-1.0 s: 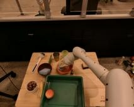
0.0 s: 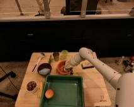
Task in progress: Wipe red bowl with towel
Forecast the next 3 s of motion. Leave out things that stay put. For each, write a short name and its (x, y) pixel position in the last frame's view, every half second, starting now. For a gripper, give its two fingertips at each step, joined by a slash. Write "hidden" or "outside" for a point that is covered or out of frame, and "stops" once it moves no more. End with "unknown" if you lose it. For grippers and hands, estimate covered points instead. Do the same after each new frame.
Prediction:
small pale blue towel: (67, 69) (66, 67) (62, 68) (64, 69) stops
robot's right gripper: (65, 67)/(65, 66) (64, 65)/(64, 65) (59, 66)/(59, 65) (63, 67)/(62, 66) (66, 66)/(66, 65) (64, 65)/(64, 64) (63, 66)/(62, 66)

